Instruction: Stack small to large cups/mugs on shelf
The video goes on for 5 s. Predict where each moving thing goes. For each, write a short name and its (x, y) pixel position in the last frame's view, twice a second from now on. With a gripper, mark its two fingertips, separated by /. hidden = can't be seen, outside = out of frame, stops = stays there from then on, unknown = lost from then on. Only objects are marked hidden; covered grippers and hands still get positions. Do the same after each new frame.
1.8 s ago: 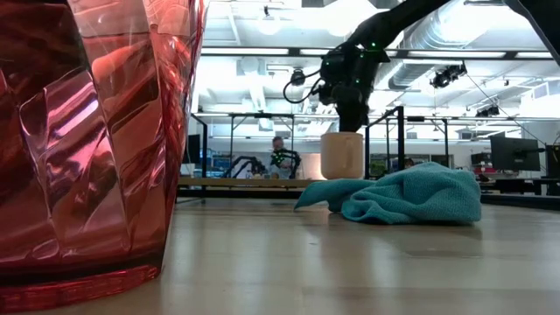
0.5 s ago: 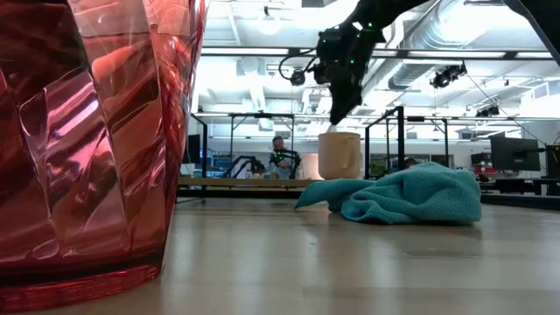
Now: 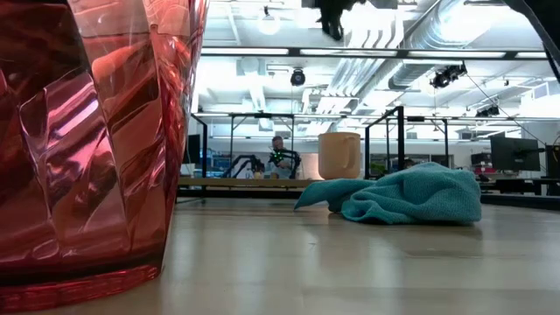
right gripper: (326, 33)/(338, 40) outside outside outside outside outside outside outside outside outside (409, 18)/(416, 18)

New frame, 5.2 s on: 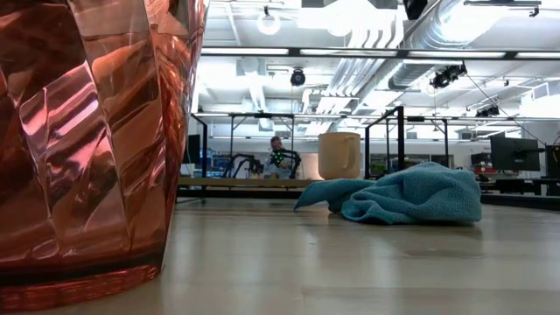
red translucent faceted cup: (91, 145) (91, 145) (91, 145) (91, 145) (91, 145) (91, 145) (91, 145) (125, 135) (160, 125) (218, 99) (264, 87)
left gripper: (109, 31)/(175, 18) (109, 28)/(177, 14) (111, 30)/(177, 15) (114, 34)/(177, 22) (118, 42)/(177, 29) (124, 68)/(170, 54) (131, 105)/(157, 92) (154, 106)/(174, 95) (176, 106)/(191, 98) (213, 89)/(224, 82) (252, 77)/(260, 71)
right gripper: (409, 19)/(417, 19) (419, 16)/(425, 16) (434, 16)/(440, 16) (443, 22)/(450, 22) (447, 27)/(453, 26) (448, 28)/(454, 27) (449, 29)/(455, 28) (450, 30)/(456, 29) (450, 32)/(457, 31) stops

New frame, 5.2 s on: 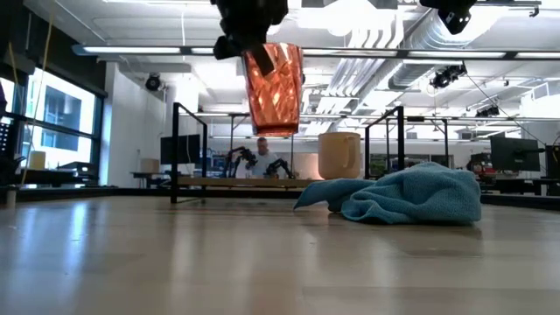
red translucent faceted cup: (274, 89) (273, 104) (276, 122) (276, 131) (275, 136) (274, 140) (274, 144) (275, 144) (275, 144) stops
left gripper: (265, 76)/(272, 71) (255, 94)/(261, 90) (259, 110)/(264, 106) (261, 117)/(267, 114) (260, 121)/(267, 119) (260, 125)/(266, 123) (260, 128)/(266, 127) (261, 128)/(267, 126) stops
right gripper: (452, 34)/(459, 33) (452, 34)/(459, 33) (447, 38)/(453, 38) stops

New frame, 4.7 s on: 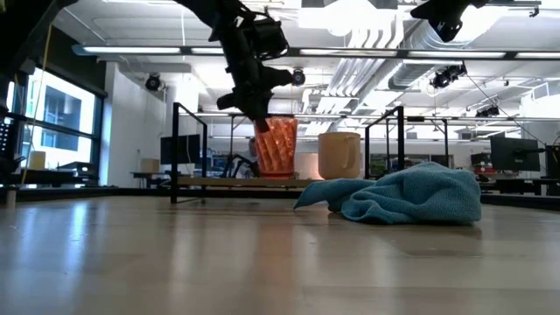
left gripper: (262, 133)/(269, 130) (264, 128)/(272, 125) (266, 123)/(276, 120) (269, 118)/(280, 115) (244, 75)/(253, 64) outside outside outside outside outside outside
right gripper: (444, 42)/(451, 40) (444, 42)/(451, 40) (444, 42)/(451, 40) (444, 42)/(451, 40) (444, 41)/(451, 40) (444, 10)/(451, 10) outside outside outside outside outside

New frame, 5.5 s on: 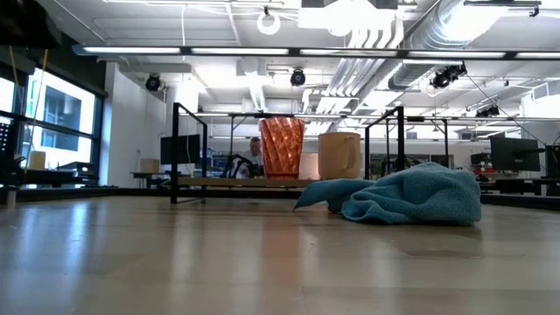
tall yellow cup: hidden (54, 113) (169, 87) (210, 72) (231, 104) (230, 117) (234, 131) (230, 140) stops
left gripper: outside (63, 64)/(74, 60) (162, 49)/(170, 48) (193, 46)/(200, 43) (217, 82)/(223, 81) (217, 95)/(223, 95) (220, 109)/(226, 109) (218, 118)/(224, 118) stops

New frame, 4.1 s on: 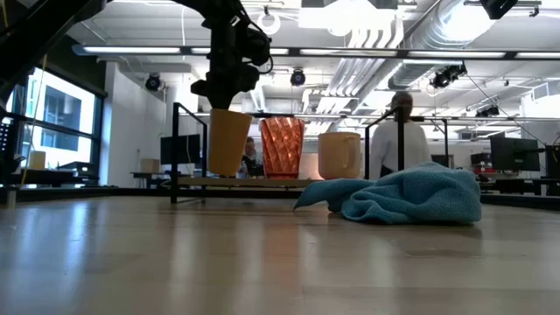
left gripper: (217, 120)/(223, 120) (218, 121)/(225, 121) (220, 123)/(226, 122) (220, 123)/(226, 122) (218, 121)/(224, 120) (216, 120)/(222, 119) (215, 120)/(222, 119) (216, 121)/(225, 120) (215, 108)/(224, 105) outside outside

